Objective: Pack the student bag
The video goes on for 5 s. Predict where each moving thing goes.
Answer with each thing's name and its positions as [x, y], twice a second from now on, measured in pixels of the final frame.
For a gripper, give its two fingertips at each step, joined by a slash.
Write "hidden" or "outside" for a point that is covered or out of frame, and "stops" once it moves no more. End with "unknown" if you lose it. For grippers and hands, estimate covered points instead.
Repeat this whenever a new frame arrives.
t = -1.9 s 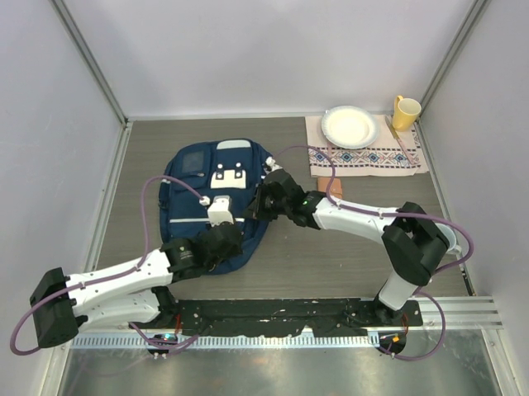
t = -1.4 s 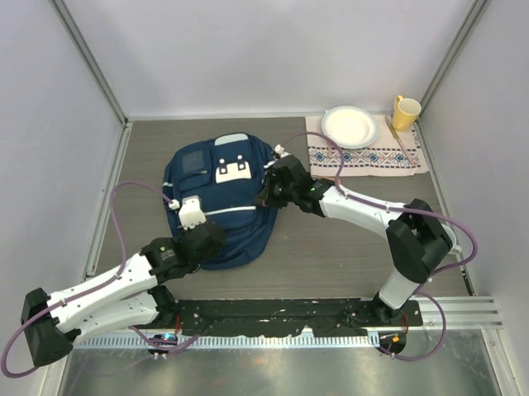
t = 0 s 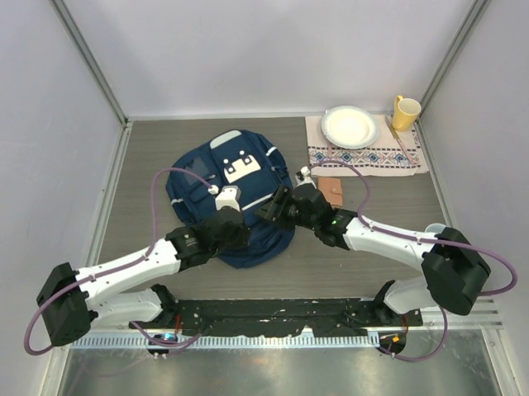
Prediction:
navy blue backpack: [233, 198] [233, 198] [234, 197] [237, 193] [239, 192] stops
robot's left gripper: [249, 232]/[249, 232] [249, 230]/[249, 230] [246, 229]/[246, 229] [225, 228]/[225, 228] [217, 227]/[217, 227] [213, 223]/[213, 223] [196, 223]/[212, 219] [181, 228]/[210, 221] [188, 224]/[217, 218] [191, 223]/[219, 216] [207, 213]/[234, 208]
robot's right gripper: [254, 213]/[266, 220] [256, 211]/[268, 219] [263, 211]/[263, 211] [266, 204]/[266, 204] [270, 201]/[271, 201] [271, 196]/[271, 196] [274, 194]/[274, 194] [267, 204]/[273, 208] [253, 212]/[268, 215] [292, 185]/[314, 191] [335, 180]/[358, 194]

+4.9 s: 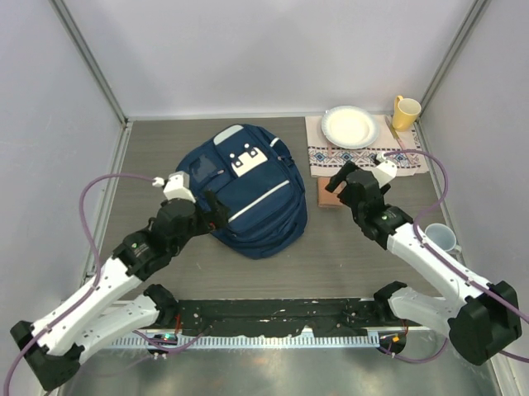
robot's left gripper: [202, 215]/[229, 209] [258, 193]/[286, 193] [285, 204]/[312, 205] [316, 191]/[343, 192] [311, 197]/[334, 191] [317, 197]/[335, 190] [319, 198]/[331, 193] [324, 198]/[330, 196] stops
robot's right gripper: [334, 178]/[357, 193] [339, 197]/[362, 211] [345, 202]/[361, 214] [349, 198]/[362, 210] [347, 197]/[358, 209] [343, 195]/[353, 205] [337, 194]/[346, 203] [338, 196]/[345, 204] [340, 195]/[349, 203] stops

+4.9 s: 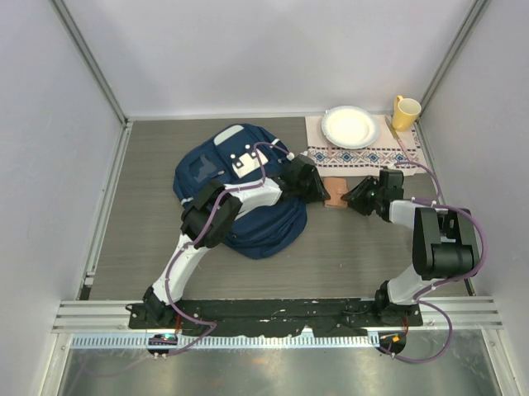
navy blue backpack: [242, 191] [242, 191] [242, 191] [242, 191] [242, 191] [242, 191] [241, 191] [231, 192] stops
brown leather wallet: [336, 192] [336, 192] [335, 192] [335, 192] [336, 192] [335, 192] [335, 194] [341, 194] [343, 187] [317, 183] [274, 193]
robot's left gripper: [326, 199]/[330, 198] [326, 199]/[330, 197] [326, 199]/[330, 198] [327, 199]/[330, 198] [327, 199]/[330, 198] [327, 199]/[330, 197] [326, 199]/[340, 194] [309, 207]/[329, 202] [312, 191]/[331, 186] [273, 188]/[291, 180] [233, 197]/[251, 188]
robot's right gripper: [342, 198]/[347, 203] [345, 201]/[346, 202] [343, 198]/[345, 201] [342, 200]/[345, 204] [340, 197]/[345, 204] [342, 201]/[344, 203] [343, 204]/[343, 204] [348, 195]/[348, 195] [352, 187]/[352, 187] [330, 182]/[330, 182] [283, 193]/[283, 193]

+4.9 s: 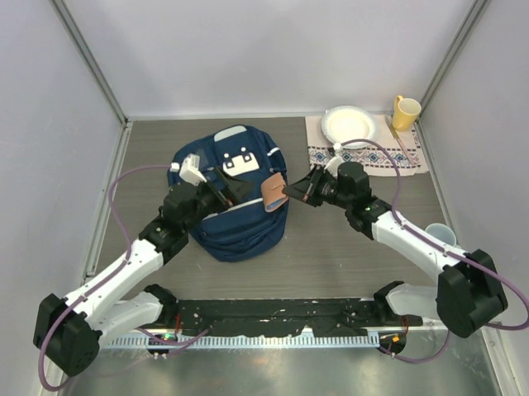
brown leather wallet: [274, 192] [270, 204] [269, 205] [269, 200] [268, 194] [268, 189] [269, 189] [273, 189] [280, 188] [301, 191] [319, 196]
robot's left gripper: [235, 193]/[252, 184] [241, 216]/[257, 205] [253, 212]/[266, 200] [258, 206]/[266, 198] [260, 201]/[262, 199] [258, 185]/[260, 183] [259, 184]/[260, 182] [263, 185]/[264, 184] [265, 187]/[268, 183] [240, 202]/[262, 198] [235, 214]/[260, 227]
robot's right gripper: [284, 191]/[284, 191] [284, 209]/[284, 209] [282, 208]/[282, 208] [282, 209]/[282, 209] [281, 207]/[287, 214] [282, 215]/[292, 225] [274, 207]/[280, 216] [271, 201]/[273, 207] [276, 198]/[276, 199] [308, 197]/[309, 198] [315, 207]/[317, 208]

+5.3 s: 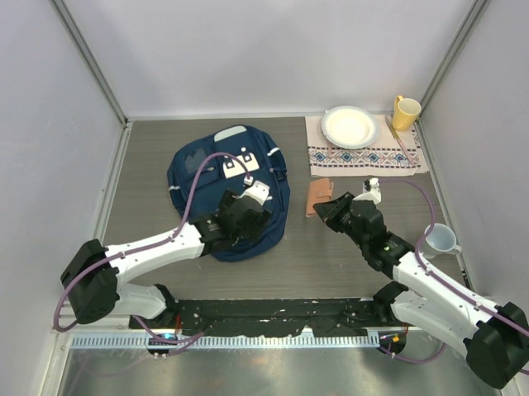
navy blue backpack: [231, 192] [231, 192] [231, 192] [228, 190] [229, 190] [234, 191] [241, 196] [243, 198] [241, 198] [246, 200] [246, 200]
brown leather wallet: [319, 197] [321, 198] [320, 199] [318, 199] [310, 199] [297, 203] [284, 208] [265, 211] [260, 209] [262, 212] [263, 215]
robot's left gripper: [231, 212]/[255, 224] [234, 212]/[254, 224] [234, 213]/[253, 223] [241, 210]/[246, 212] [245, 208]/[245, 208] [261, 198]/[261, 198] [270, 201]/[270, 201] stops
robot's right gripper: [316, 206]/[318, 207] [318, 207]/[319, 208] [317, 207]/[318, 208] [317, 207]/[318, 208] [309, 206]/[310, 208] [300, 215]/[301, 216] [286, 216]/[287, 217] [262, 211]/[263, 212] [252, 207]/[255, 210] [262, 207]/[272, 212] [272, 215]/[277, 217]

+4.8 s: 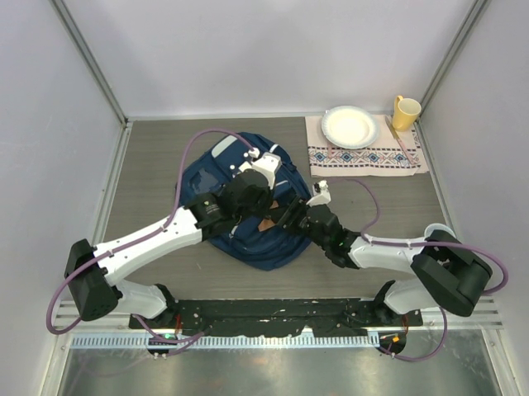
navy blue backpack: [246, 200] [246, 200] [241, 200] [241, 200] [241, 200] [241, 200] [241, 200] [238, 195] [230, 189] stops
robot's left gripper: [272, 201]/[272, 201] [272, 202]/[272, 202] [272, 204]/[272, 204] [271, 205]/[271, 205] [270, 209]/[274, 211] [238, 205]/[266, 211] [216, 215]/[242, 215] [227, 220]/[249, 221] [220, 222]/[243, 221] [202, 218]/[228, 213] [211, 214]/[230, 210]
robot's right gripper: [269, 212]/[278, 216] [272, 216]/[272, 216] [262, 209]/[262, 209] [264, 204]/[272, 208] [287, 212]/[297, 217] [292, 217]/[305, 223] [278, 215]/[297, 223] [277, 206]/[294, 215] [269, 186]/[287, 193] [278, 176]/[296, 182] [276, 201]/[290, 204]

